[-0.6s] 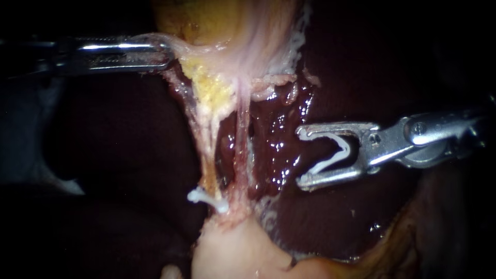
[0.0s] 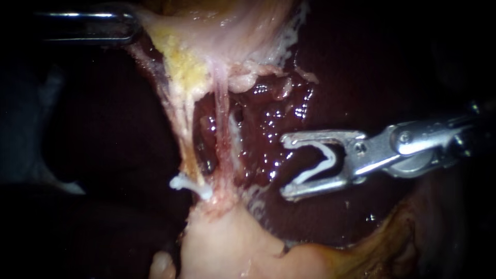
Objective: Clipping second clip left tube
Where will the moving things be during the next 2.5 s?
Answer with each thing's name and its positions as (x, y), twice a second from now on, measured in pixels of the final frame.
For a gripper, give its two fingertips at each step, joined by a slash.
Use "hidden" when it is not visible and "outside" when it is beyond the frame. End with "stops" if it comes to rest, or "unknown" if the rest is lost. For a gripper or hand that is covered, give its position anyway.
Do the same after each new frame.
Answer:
white plastic clip: (312, 167) (241, 181) (210, 185) (185, 193) (181, 213) (177, 211)
white plastic clip: (191, 186) (192, 188) (189, 190) (185, 195) (182, 210) (180, 209)
gallbladder with tubes: (209, 48) (209, 50) (210, 52) (211, 54) (211, 58) (211, 58)
left gripper: (139, 19)/(137, 38) (141, 24)/(139, 43) (143, 26)/(140, 45) (144, 28)/(142, 46) (144, 30)/(142, 49) (144, 31)/(142, 50)
right gripper: (282, 140)/(282, 194) (213, 160)/(210, 208) (181, 164)/(180, 212) (155, 173)/(156, 221) (151, 196)/(152, 239) (148, 206)/(148, 223)

